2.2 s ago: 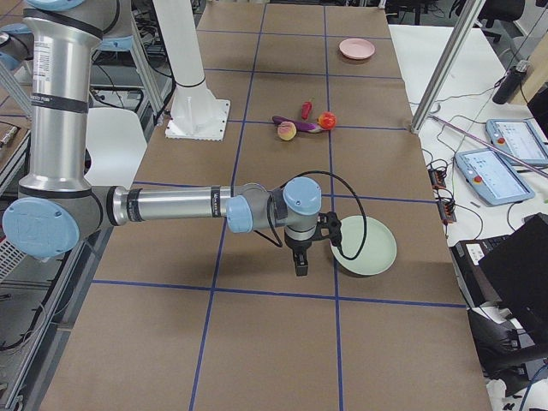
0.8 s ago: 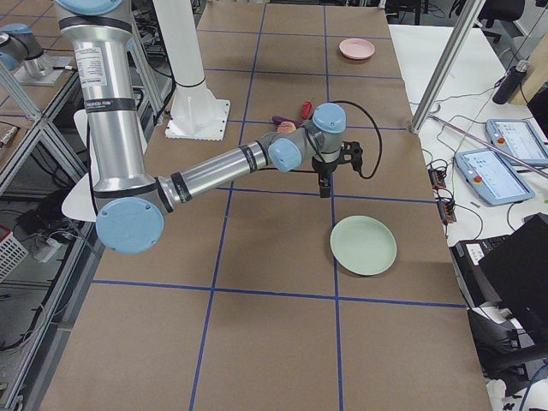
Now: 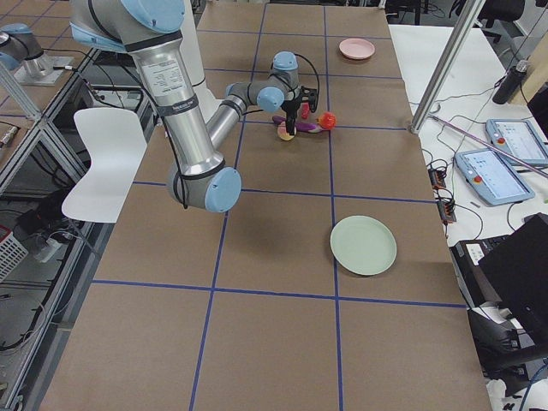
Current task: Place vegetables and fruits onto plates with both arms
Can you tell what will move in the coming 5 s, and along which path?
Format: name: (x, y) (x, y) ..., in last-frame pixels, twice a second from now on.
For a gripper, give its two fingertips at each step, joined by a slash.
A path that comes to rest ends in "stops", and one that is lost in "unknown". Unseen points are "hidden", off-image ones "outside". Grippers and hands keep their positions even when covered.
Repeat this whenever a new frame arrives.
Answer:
yellow-pink peach: (287, 131) (287, 131) (287, 131) (287, 131) (303, 141) (326, 155) (350, 170) (358, 210) (362, 237) (358, 241) (353, 244)
robot's right gripper: (295, 120)/(293, 136) (292, 115)/(289, 129) (291, 122)/(289, 135) (288, 126)/(286, 138) (288, 126)/(287, 138) (312, 129)/(313, 142) (346, 161)/(352, 177) (362, 210)/(371, 228) (355, 230)/(365, 251) (362, 206)/(372, 227) (354, 157)/(358, 176)

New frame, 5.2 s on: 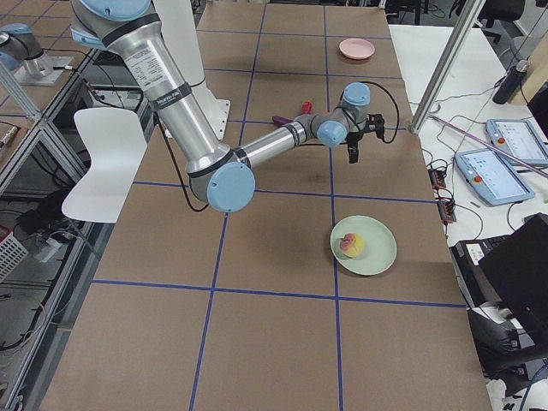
round red pomegranate: hidden hidden (327, 121) (327, 121) (327, 121) (335, 122) (343, 123) (355, 136) (375, 175) (379, 201) (375, 221)
robot's right gripper: (349, 142)/(351, 161) (332, 116)/(331, 131) (325, 110)/(325, 123) (324, 113)/(325, 125) (325, 115)/(327, 127) (325, 115)/(327, 127) (330, 113)/(332, 124) (355, 125)/(358, 137) (375, 165)/(384, 178) (373, 208)/(383, 223) (374, 213)/(385, 233)

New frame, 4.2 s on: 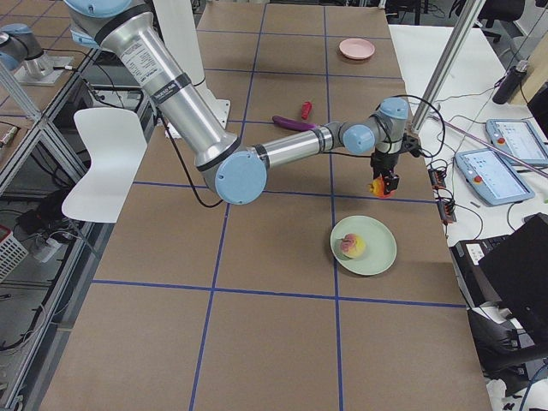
round red pomegranate: (382, 187) (377, 208) (373, 228) (372, 235) stops
purple eggplant: (297, 125) (297, 125) (297, 125) (297, 125) (297, 125) (297, 125) (297, 125) (297, 125) (297, 125) (305, 117) (317, 105)
robot's left gripper: outside/(291, 0) outside outside outside outside/(317, 3) (315, 29)/(313, 36) (310, 67)/(310, 76) (288, 98)/(285, 109) (287, 116)/(284, 128) (289, 124)/(287, 133) (299, 118)/(298, 122)
robot's right gripper: (376, 180)/(386, 194) (371, 214)/(382, 230) (378, 211)/(388, 232) (378, 220)/(387, 245) (327, 241)/(332, 270) (303, 249)/(306, 279) stops

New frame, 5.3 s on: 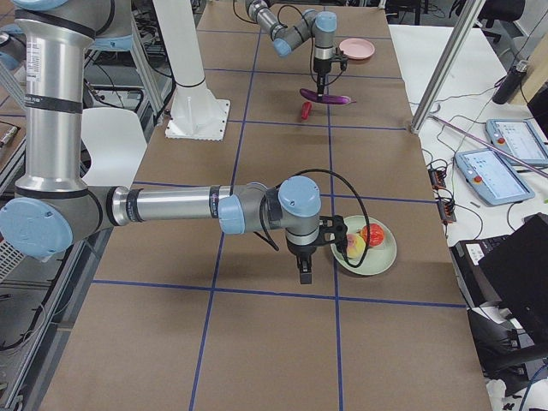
purple eggplant: (325, 98) (339, 76) (352, 55) (361, 42) (359, 45) stops
red chili pepper: (307, 110) (307, 110) (307, 110) (307, 110) (307, 110) (307, 110) (307, 110) (307, 110) (306, 110) (304, 111) (311, 99)
robot's left gripper: (320, 97)/(319, 101) (351, 60)/(350, 63) (360, 41)/(358, 44) (356, 38)/(352, 44) (356, 36)/(353, 43) (342, 57)/(342, 62) (321, 81)/(327, 87) (306, 96)/(317, 103) (297, 103)/(308, 112) (295, 107)/(306, 116) (300, 111)/(304, 114)

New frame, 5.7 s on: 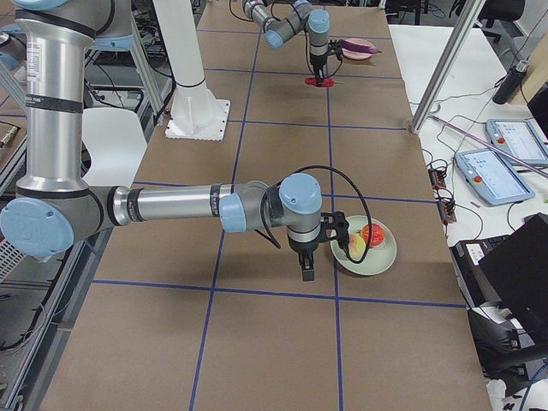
red chili pepper: (320, 82) (336, 55) (348, 38) (352, 40) (356, 42) stops
robot's left gripper: (317, 84)/(318, 88) (335, 55)/(334, 59) (352, 35)/(350, 38) (356, 34)/(354, 38) (355, 36)/(353, 40) (356, 29)/(353, 38) (341, 13)/(338, 20) outside outside outside outside

